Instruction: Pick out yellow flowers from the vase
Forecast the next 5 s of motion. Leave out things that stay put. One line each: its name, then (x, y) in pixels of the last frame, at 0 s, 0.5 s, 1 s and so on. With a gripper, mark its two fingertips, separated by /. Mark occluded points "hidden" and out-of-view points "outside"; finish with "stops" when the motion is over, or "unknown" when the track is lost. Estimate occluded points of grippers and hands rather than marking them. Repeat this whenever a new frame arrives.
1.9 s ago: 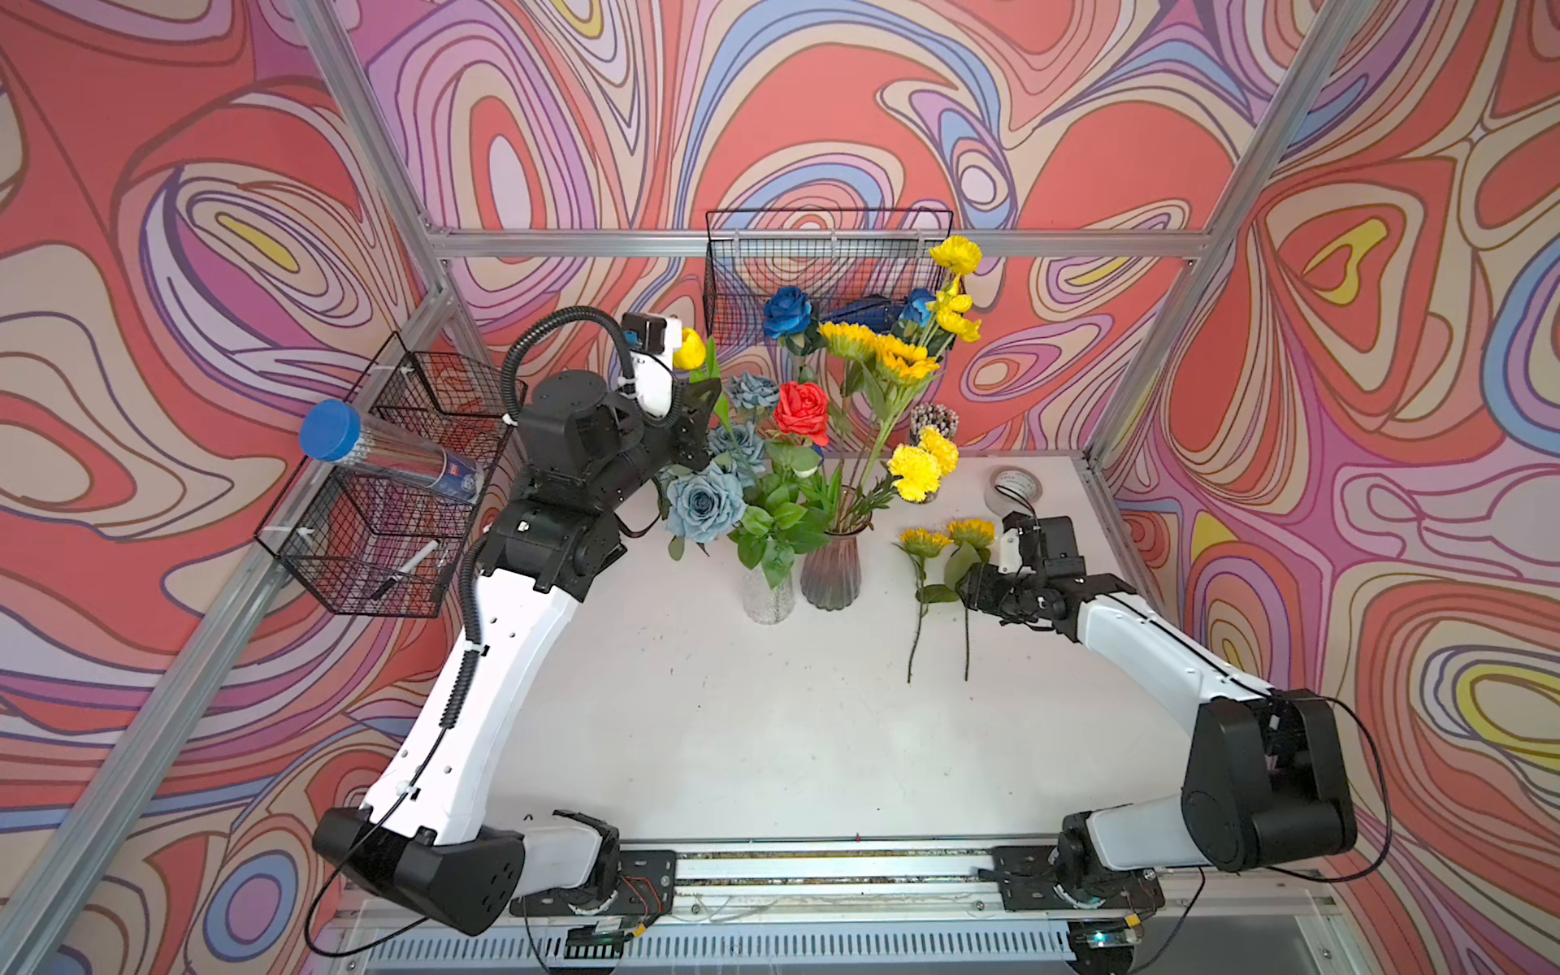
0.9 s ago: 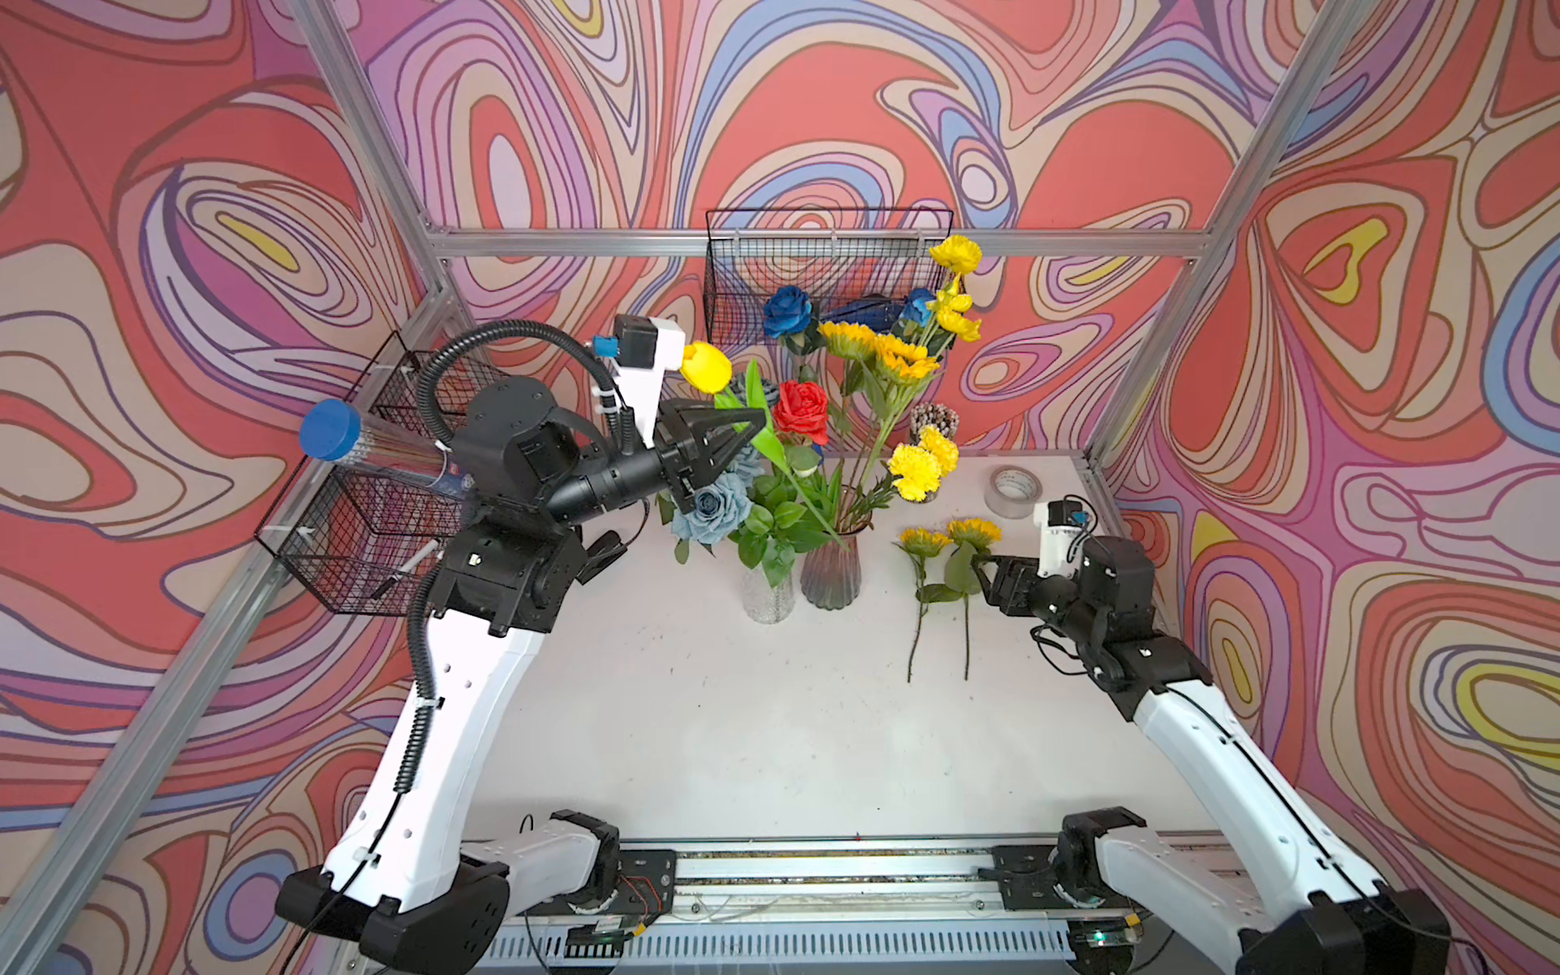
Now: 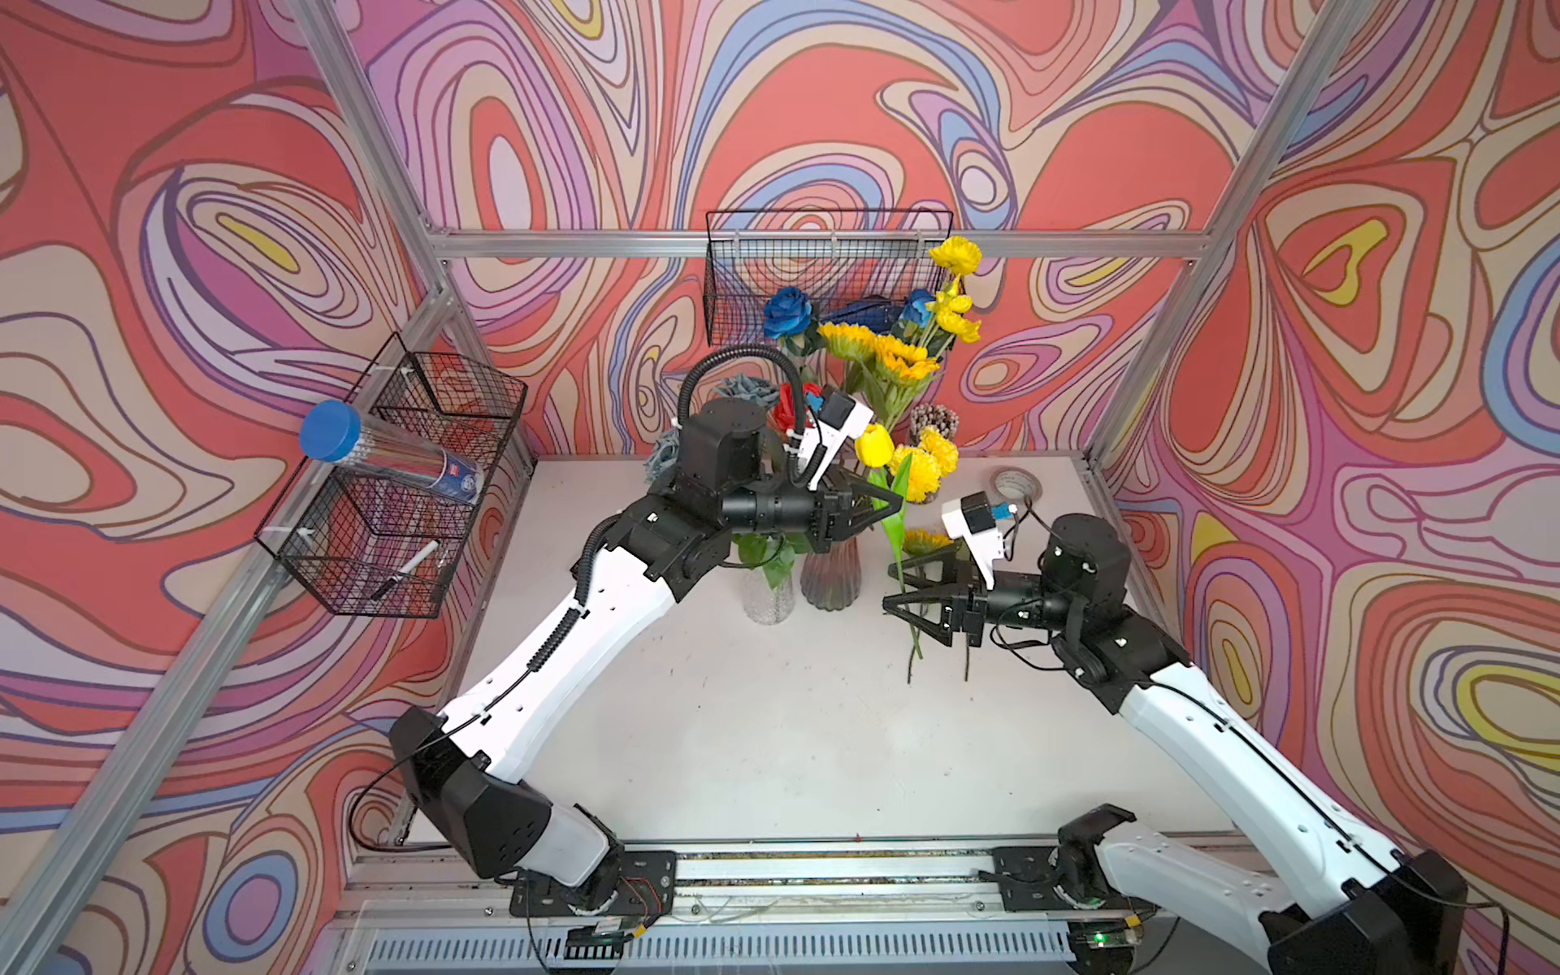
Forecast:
yellow tulip: (895, 536) (896, 539) (899, 533) (911, 512) (983, 514) (995, 549) (962, 580) (951, 592) stops
robot's left gripper: (900, 502)/(902, 504) (904, 511)/(906, 513) (901, 508)/(906, 514) (863, 501)/(896, 541) (793, 495)/(839, 523) (790, 499)/(836, 527) (800, 503)/(843, 531) (804, 503)/(847, 531) (825, 490)/(867, 516) (840, 481)/(881, 511) (865, 479)/(900, 511)
robot's right gripper: (885, 600)/(890, 571) (879, 587)/(880, 580) (878, 584)/(878, 583) (888, 560)/(889, 559) (981, 526)/(983, 526) (976, 582)/(977, 582) (948, 610)/(949, 611) (943, 610)/(952, 613) (951, 581)/(970, 586) (961, 568)/(982, 573) (961, 571)/(983, 576)

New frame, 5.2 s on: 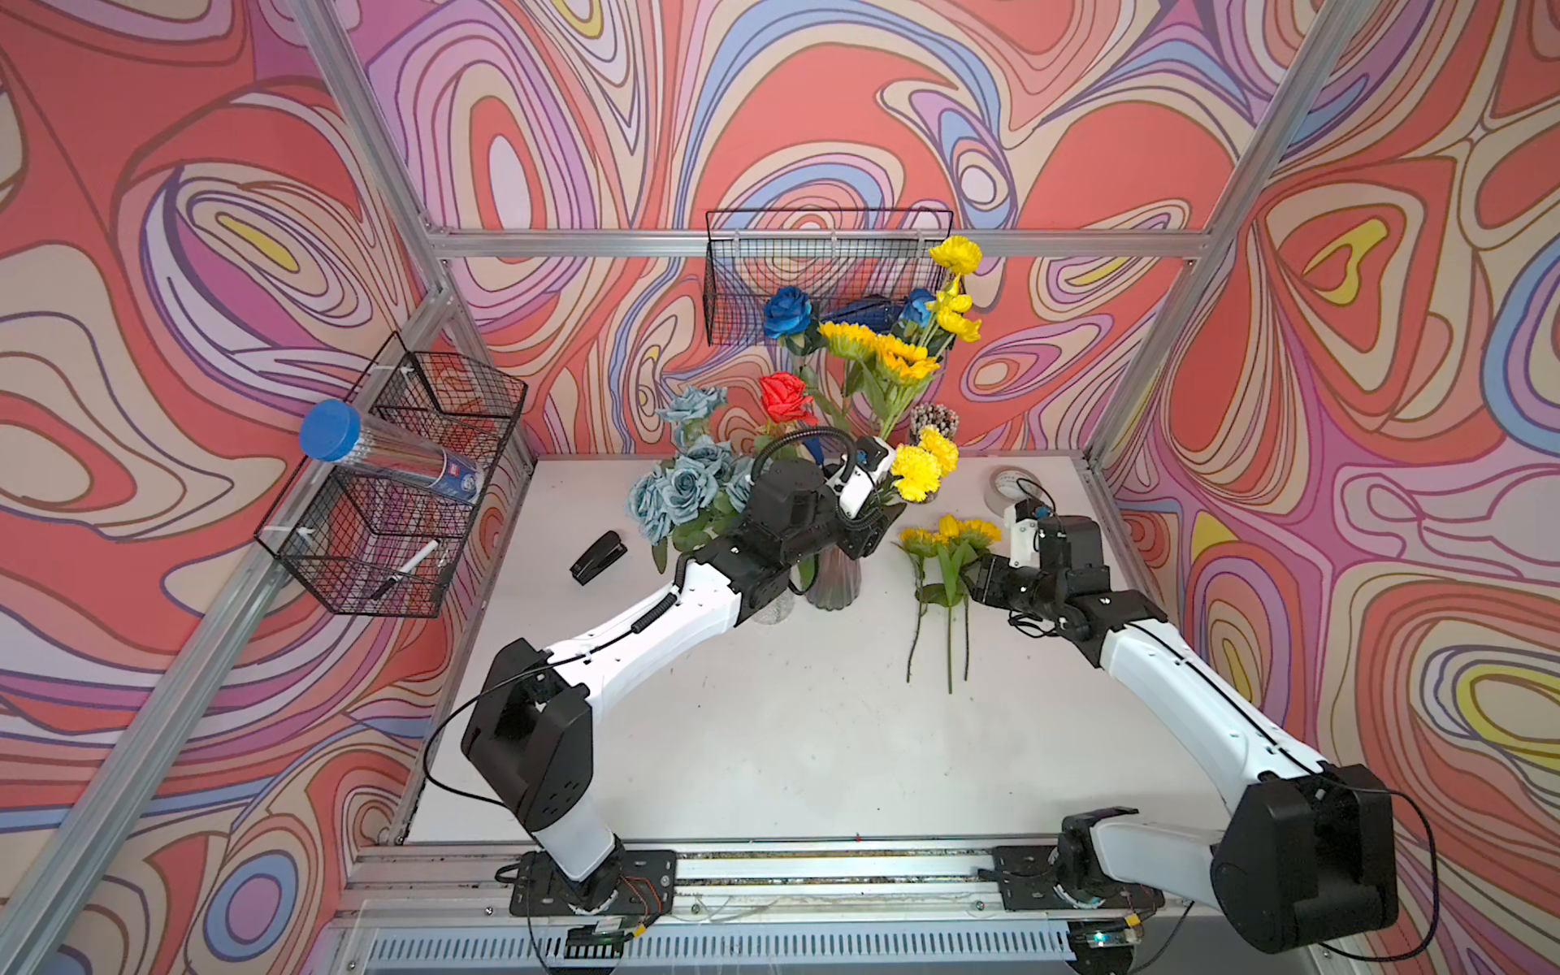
large yellow carnation: (877, 507) (877, 505) (875, 498) (873, 488) (868, 472) (850, 455) (857, 482) (903, 529) (912, 539) (916, 529) (952, 503)
robot's left gripper: (872, 475)/(905, 506) (889, 468)/(908, 486) (898, 473)/(902, 476) (896, 461)/(899, 464) (895, 438)/(898, 440) (878, 414)/(881, 417) (872, 443)/(874, 446) (909, 473)/(910, 475) (917, 478)/(918, 480) (904, 465)/(924, 492) (821, 445)/(865, 486)
robot's right gripper: (961, 571)/(984, 576) (961, 571)/(984, 576) (961, 573)/(985, 578) (961, 574)/(985, 579) (961, 574)/(985, 579) (964, 561)/(988, 565) (947, 543)/(963, 533) (905, 580)/(909, 560) (887, 584)/(887, 583) (887, 581)/(888, 580) (921, 543)/(922, 543)

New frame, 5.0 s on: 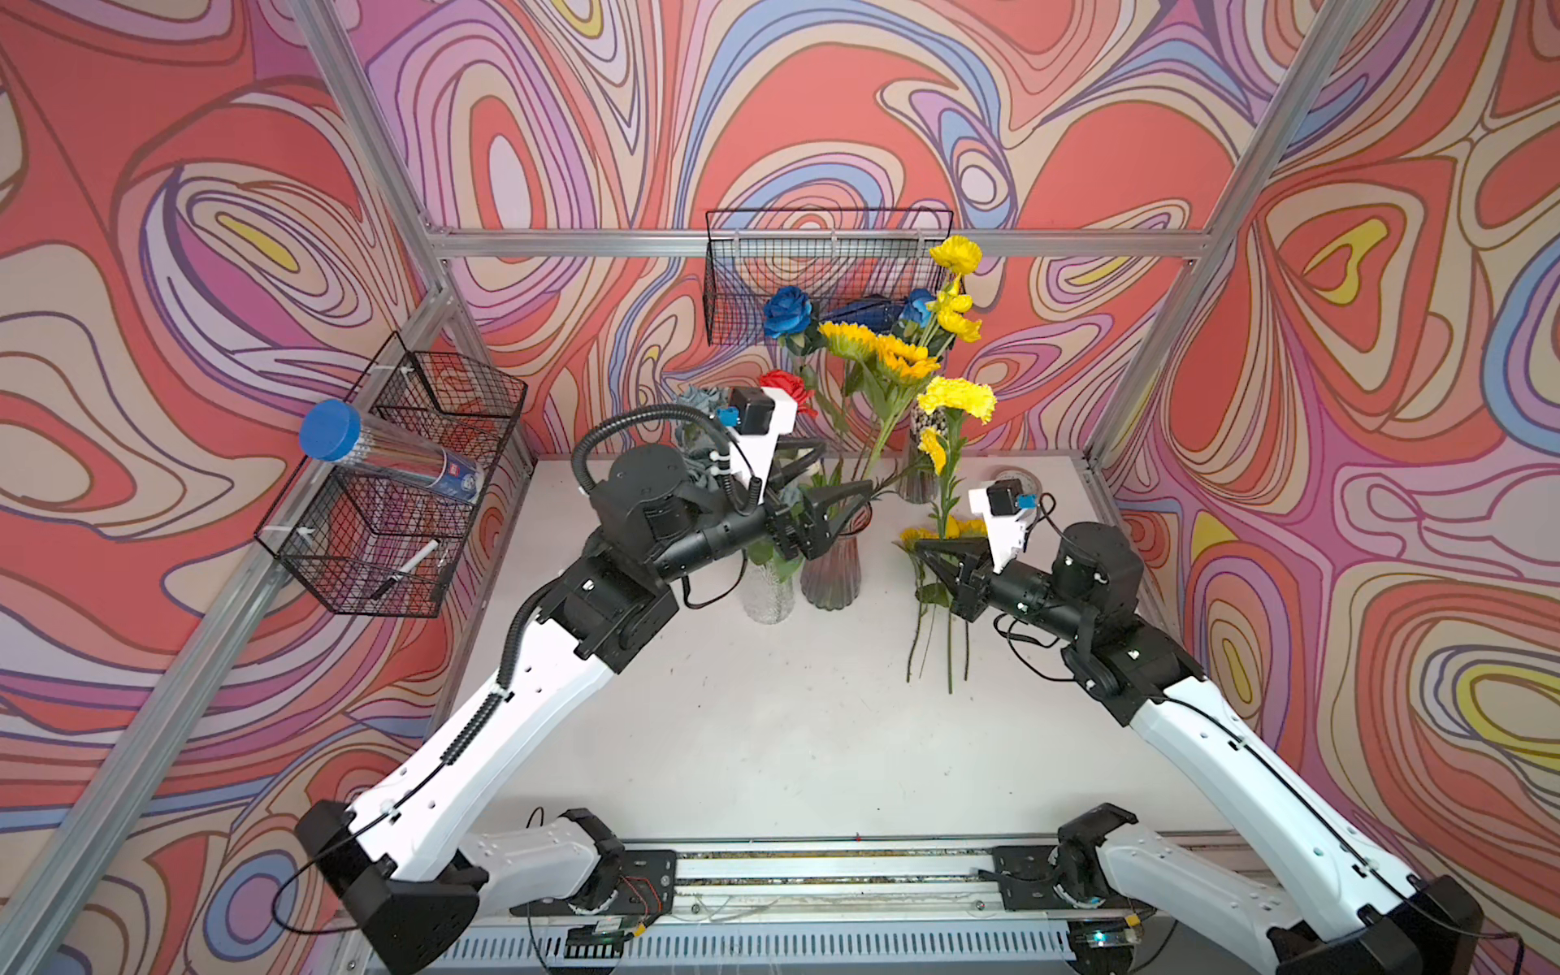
large yellow carnation: (943, 505) (1046, 499) (980, 560) (961, 574) (952, 583) stops
robot's left gripper: (830, 445)/(873, 486) (793, 515)/(838, 549) (788, 558)/(830, 589) (780, 596)/(820, 618) (779, 616)/(818, 628) (760, 605)/(803, 612) (753, 578)/(797, 581) (741, 571)/(786, 571) (728, 565)/(775, 563) (725, 563)/(773, 563) (752, 581)/(799, 597)
robot's right gripper: (916, 546)/(917, 546) (1017, 535)/(1018, 535) (957, 594)/(958, 594) (940, 598)/(940, 598) (927, 595)/(957, 607) (929, 566)/(973, 582) (931, 567)/(974, 583) (929, 567)/(972, 583) (929, 565)/(971, 581) (929, 567)/(972, 583) (914, 566)/(953, 572)

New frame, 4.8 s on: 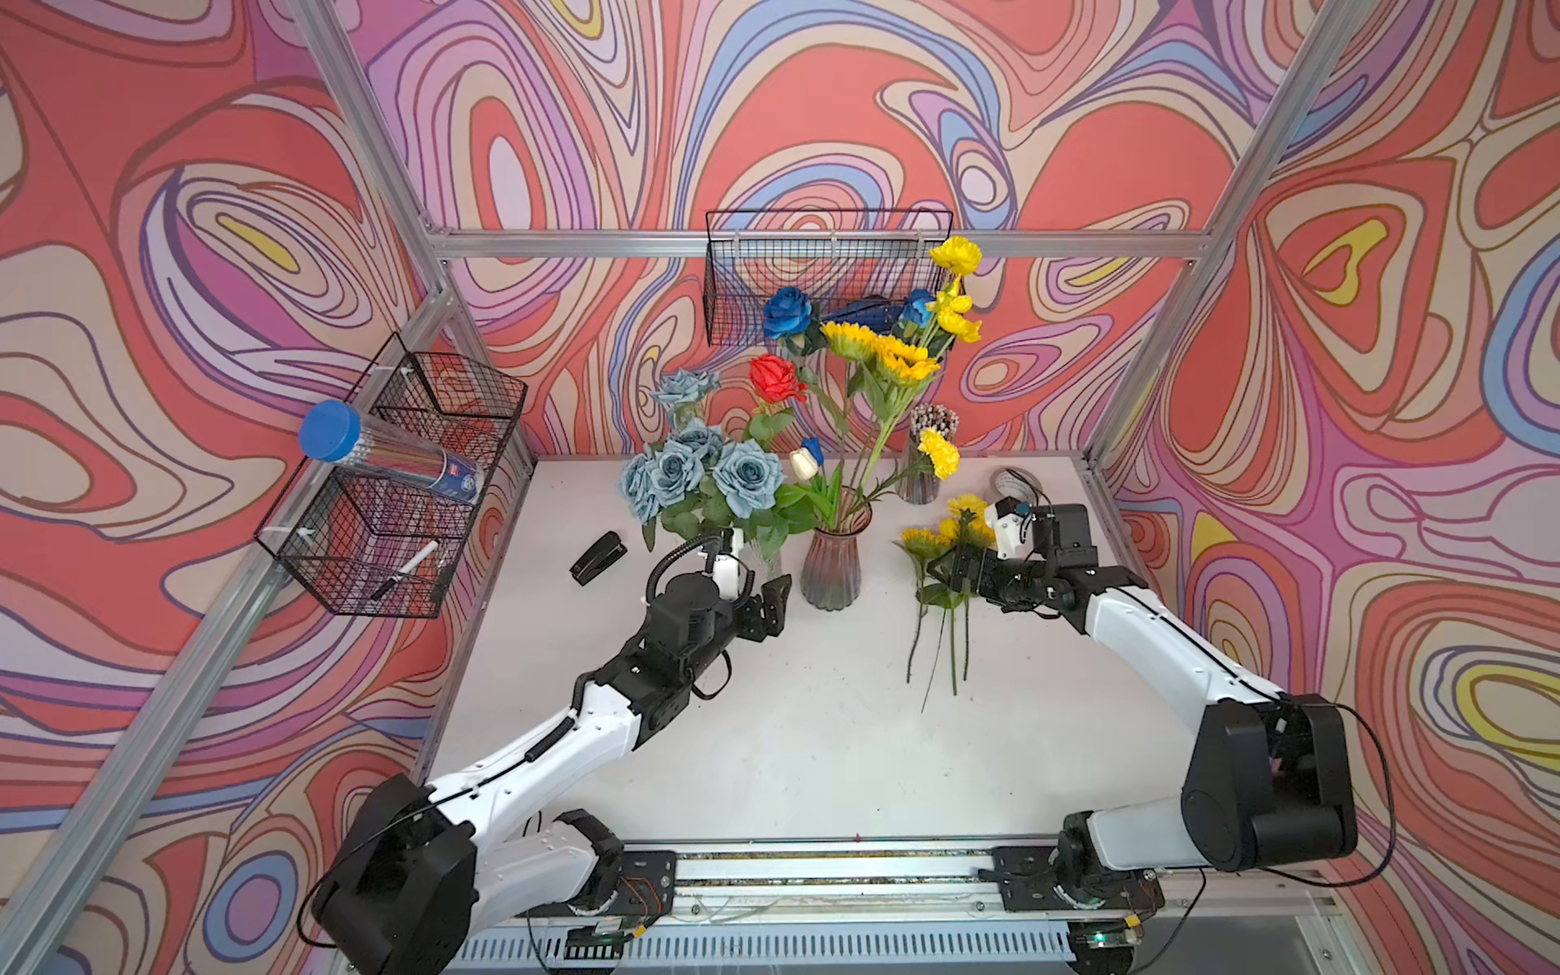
robot's left gripper: (740, 568)/(790, 577) (774, 577)/(818, 605) (751, 570)/(797, 604) (734, 565)/(783, 597) (730, 562)/(780, 591) stops
robot's right gripper: (929, 567)/(970, 582) (891, 560)/(923, 550) (892, 526)/(915, 518) (883, 498)/(901, 491) (877, 490)/(885, 487) (879, 485)/(879, 485) (877, 486)/(882, 483) (871, 490)/(882, 485) (865, 478)/(876, 472) (867, 472)/(868, 471) (871, 466)/(872, 466)

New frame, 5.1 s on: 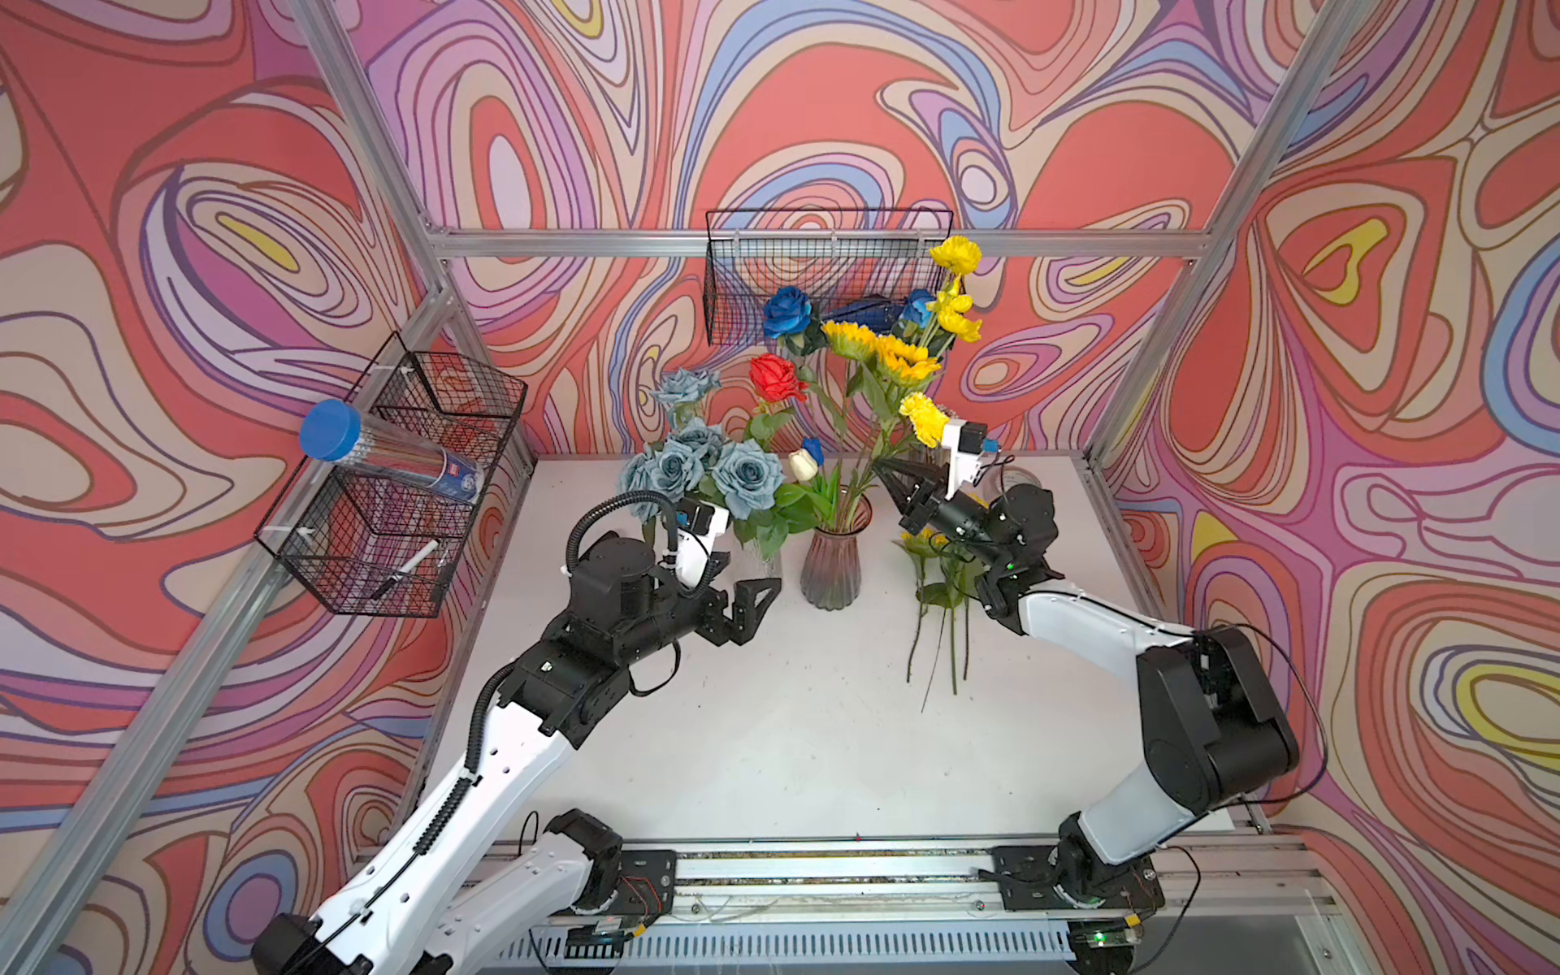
yellow carnation: (885, 466) (930, 429) (1022, 396) (1010, 417) (984, 467) (963, 521) (941, 575) stops
robot's left gripper: (730, 558)/(779, 583) (730, 557)/(779, 582) (730, 557)/(779, 582) (731, 558)/(780, 583) (732, 558)/(780, 583) (730, 557)/(779, 582) (731, 557)/(779, 582) (731, 557)/(780, 583) (727, 545)/(777, 570) (744, 493)/(796, 517) (786, 427)/(841, 449)
robot's right gripper: (875, 462)/(876, 461) (913, 435)/(915, 434) (1005, 399)/(1008, 398) (996, 418)/(998, 418) (970, 499)/(972, 500) (937, 538)/(939, 538) (931, 542)/(935, 544) (931, 528)/(944, 533) (944, 525)/(965, 529) (960, 525)/(985, 527) (962, 518)/(987, 519)

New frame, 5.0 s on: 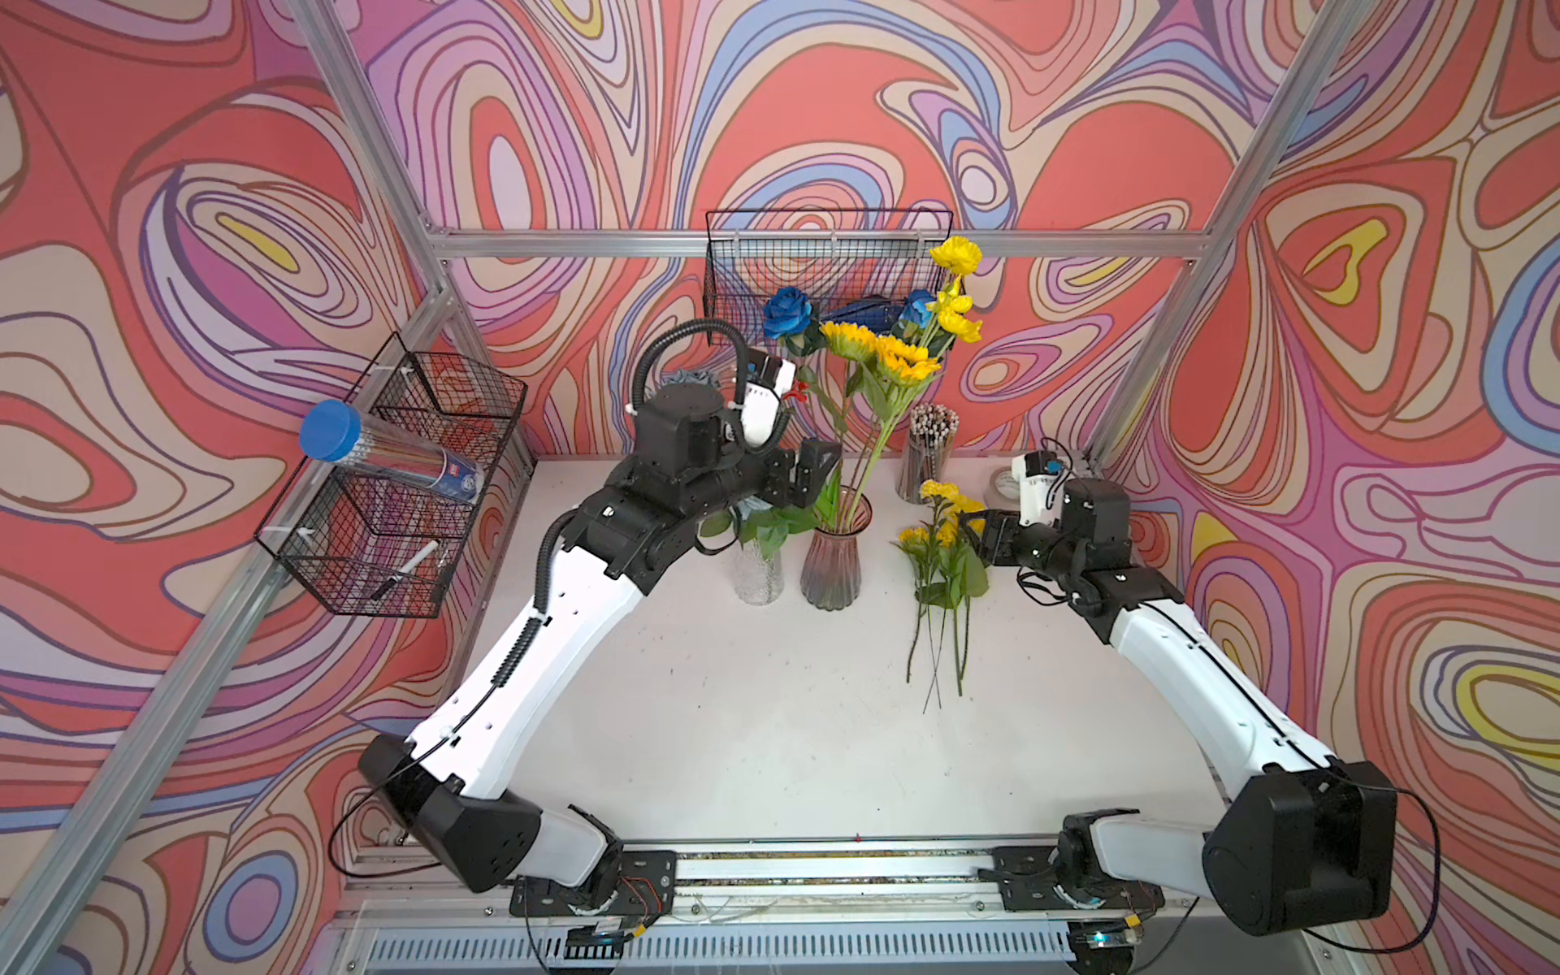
sunflower: (843, 419) (846, 419) (848, 419) (845, 417) (843, 417) (845, 418) (849, 421) (851, 407) (843, 385) (829, 361) (836, 368)
sunflower: (880, 429) (880, 429) (880, 429) (880, 429) (880, 429) (880, 429) (883, 431) (898, 440) (907, 445) stops
robot's left gripper: (786, 427)/(841, 449) (814, 396)/(864, 406) (826, 405)/(860, 411) (833, 417)/(864, 423) (838, 418)/(868, 425) (834, 428)/(863, 435) (845, 428)/(856, 431) (850, 421)/(854, 423) (849, 396)/(853, 397) (853, 378)/(857, 380) (859, 379)/(863, 381)

